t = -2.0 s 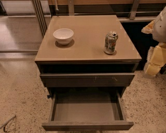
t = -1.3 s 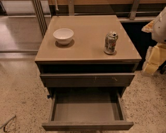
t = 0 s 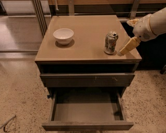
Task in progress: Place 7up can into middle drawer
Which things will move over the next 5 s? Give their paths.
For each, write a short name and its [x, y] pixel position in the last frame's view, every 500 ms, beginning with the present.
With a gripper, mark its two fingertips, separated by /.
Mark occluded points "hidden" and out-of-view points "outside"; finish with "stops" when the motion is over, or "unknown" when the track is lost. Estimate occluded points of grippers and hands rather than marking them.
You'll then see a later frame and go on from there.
silver-green 7up can: [111, 43] [111, 43] [111, 43] [111, 43] [111, 43] [111, 43] [111, 43] [111, 43] [110, 43] [109, 45] [108, 46]
robot gripper with yellowish fingers: [119, 54]/[127, 22] [116, 54]/[124, 24] [116, 55]/[126, 25] [116, 54]/[126, 26] [113, 54]/[123, 27] [110, 52]/[120, 29] [107, 51]/[116, 30] [106, 47]/[113, 34] [106, 47]/[112, 34] [105, 50]/[111, 35] [106, 52]/[110, 34]

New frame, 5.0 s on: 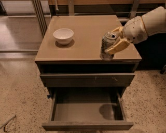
silver-green 7up can: [108, 46] [108, 54] [106, 66] [106, 82] [106, 94] [106, 99] [105, 103] [104, 107] [103, 109] [102, 109] [100, 107]
robot gripper with yellowish fingers: [106, 52]/[110, 34] [106, 60]/[110, 41] [104, 71]/[107, 53] [104, 88]/[107, 71] [104, 100]/[106, 83] [105, 106]/[104, 90] [103, 110]/[102, 96] [101, 114]/[100, 100] [101, 116]/[99, 103] [99, 115]/[98, 103] [97, 113]/[96, 102]

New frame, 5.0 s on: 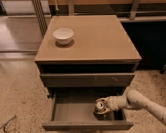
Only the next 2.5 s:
silver-green 7up can: [100, 107] [98, 106] [97, 105] [97, 105] [97, 105] [97, 104]
robot gripper with yellowish fingers: [97, 113]/[96, 102] [95, 112]/[95, 101] [95, 111]/[94, 100] [94, 111]/[93, 100] [94, 111]/[93, 100] [94, 110]/[94, 98]

